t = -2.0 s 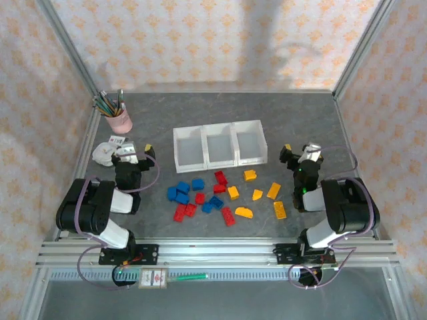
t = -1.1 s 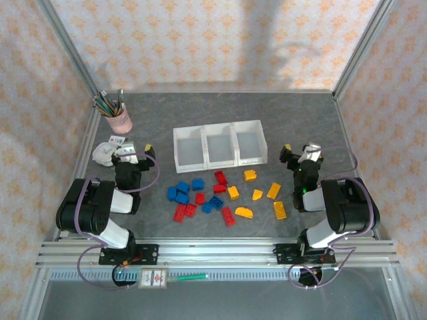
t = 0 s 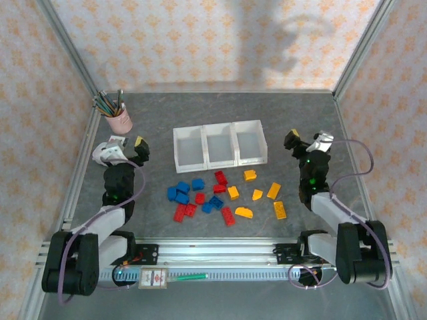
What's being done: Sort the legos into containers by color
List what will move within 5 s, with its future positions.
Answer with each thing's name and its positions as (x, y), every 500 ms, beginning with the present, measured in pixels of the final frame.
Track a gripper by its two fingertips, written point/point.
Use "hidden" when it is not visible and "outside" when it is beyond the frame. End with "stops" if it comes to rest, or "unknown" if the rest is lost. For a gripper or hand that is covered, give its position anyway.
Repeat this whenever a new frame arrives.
robot's left gripper: (112, 144)/(135, 136) (113, 153)/(129, 139) (141, 158)/(158, 147) (162, 174)/(183, 168) (174, 181)/(191, 182) (175, 178)/(190, 181) (178, 179)/(191, 181) (178, 179)/(192, 181) (178, 185)/(190, 188) (177, 181)/(188, 183) (180, 150)/(191, 151)
robot's right gripper: (294, 131)/(316, 139) (287, 140)/(304, 153) (252, 146)/(271, 153) (223, 174)/(244, 173) (214, 182)/(235, 180) (214, 180)/(234, 180) (214, 180)/(234, 180) (214, 180)/(234, 180) (214, 179)/(235, 180) (215, 177)/(236, 178) (214, 162)/(235, 164)

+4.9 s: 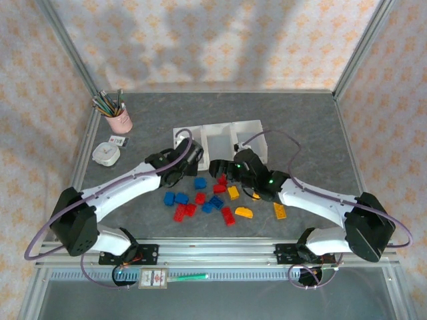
blue lego brick: (199, 183) (199, 183) (199, 183) (199, 183) (199, 183) hidden hidden hidden hidden hidden (185, 158)
robot's left gripper: (181, 157)/(191, 158) (180, 138)/(189, 138) (180, 131)/(194, 131) (177, 141)/(193, 140) (180, 176)/(198, 174) (188, 181)/(207, 179) (193, 179)/(207, 177) (194, 178)/(204, 176) (187, 160)/(197, 159) (182, 142)/(192, 141) (180, 136)/(194, 136)
robot's right gripper: (212, 165)/(233, 166) (219, 158)/(241, 160) (219, 156)/(241, 158) (216, 160)/(237, 160) (221, 178)/(241, 177) (222, 176)/(242, 174) (222, 176)/(242, 174) (221, 175)/(242, 174) (218, 164)/(238, 164) (217, 160)/(237, 161) (216, 159)/(237, 160)

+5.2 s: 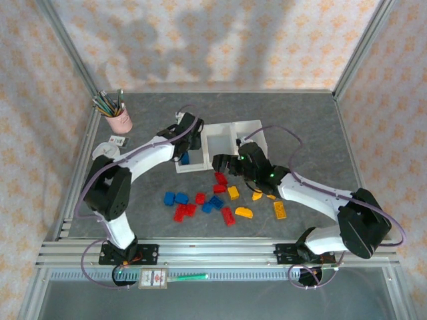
blue lego brick: (169, 199) (169, 199) (169, 199) hidden hidden hidden hidden hidden hidden (197, 157) (197, 157)
robot's left gripper: (179, 136)/(193, 135) (162, 163)/(178, 160) (159, 190)/(176, 185) (158, 196)/(175, 191) (154, 197)/(168, 192) (161, 195)/(169, 192) (162, 183)/(169, 181) (178, 152)/(185, 150) (185, 145)/(193, 143) (185, 143)/(195, 141) (173, 155)/(186, 153)
robot's right gripper: (215, 160)/(236, 160) (208, 170)/(227, 166) (204, 186)/(223, 179) (203, 186)/(222, 179) (203, 186)/(222, 180) (203, 187)/(222, 180) (203, 176)/(222, 172) (212, 163)/(232, 163) (214, 160)/(234, 160) (213, 159)/(233, 159) (207, 170)/(227, 167)

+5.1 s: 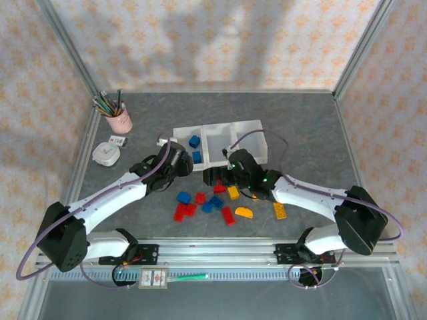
blue lego brick: (183, 197) (183, 197) hidden hidden hidden hidden hidden hidden hidden hidden (187, 147)
robot's left gripper: (172, 161)/(186, 159) (172, 185)/(190, 184) (175, 190)/(192, 190) (172, 191)/(188, 191) (172, 194)/(187, 193) (173, 196)/(186, 194) (172, 192)/(183, 191) (170, 149)/(180, 146) (180, 131)/(190, 129) (177, 129)/(192, 128) (177, 132)/(194, 131)
robot's right gripper: (205, 174)/(225, 170) (205, 188)/(224, 182) (205, 186)/(225, 181) (206, 185)/(226, 180) (204, 182)/(224, 177) (204, 182)/(224, 178) (203, 180)/(223, 176) (212, 161)/(232, 161) (215, 158)/(235, 158) (216, 157)/(236, 157) (219, 160)/(240, 160)

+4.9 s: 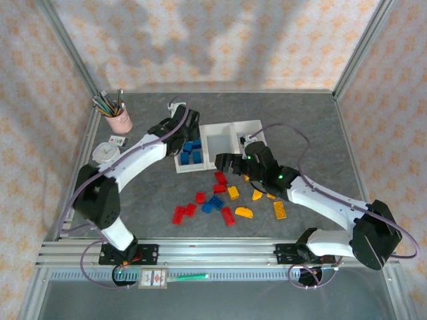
blue lego brick: (216, 202) (216, 202) (216, 202) hidden hidden hidden hidden hidden (184, 153) stops
robot's left gripper: (174, 127)/(191, 125) (185, 169)/(202, 169) (171, 184)/(191, 180) (167, 185)/(188, 180) (165, 185)/(187, 181) (163, 185)/(185, 181) (160, 185)/(183, 179) (147, 169)/(170, 160) (144, 163)/(166, 152) (147, 165)/(169, 155) (153, 178)/(173, 170)
robot's right gripper: (218, 158)/(239, 158) (224, 174)/(245, 174) (214, 201)/(231, 195) (213, 205)/(226, 198) (212, 206)/(223, 199) (213, 203)/(220, 199) (214, 196)/(221, 193) (192, 161)/(199, 158) (179, 139)/(188, 136) (189, 152)/(203, 147) (200, 201)/(216, 190)

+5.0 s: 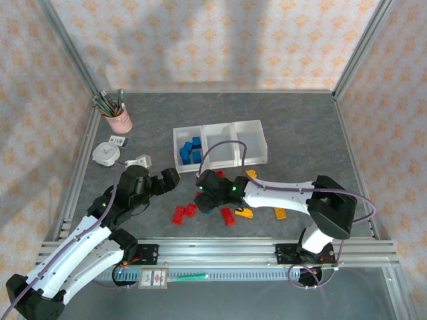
blue lego brick: (206, 208) hidden hidden hidden hidden hidden (191, 140) stops
robot's left gripper: (152, 178)/(173, 170) (154, 182)/(174, 174) (154, 182)/(173, 174) (153, 182)/(173, 173) (151, 166)/(171, 156) (147, 159)/(168, 148) (148, 158)/(169, 148) (156, 160)/(176, 152) (166, 173)/(185, 166) stops
robot's right gripper: (200, 201)/(216, 190) (203, 213)/(217, 201) (202, 209)/(211, 201) (204, 203)/(209, 198) (194, 155)/(199, 153) (190, 135)/(197, 134) (188, 134)/(200, 131) (205, 150)/(221, 145) (210, 185)/(226, 177) (210, 188)/(225, 184) (211, 188)/(224, 186)

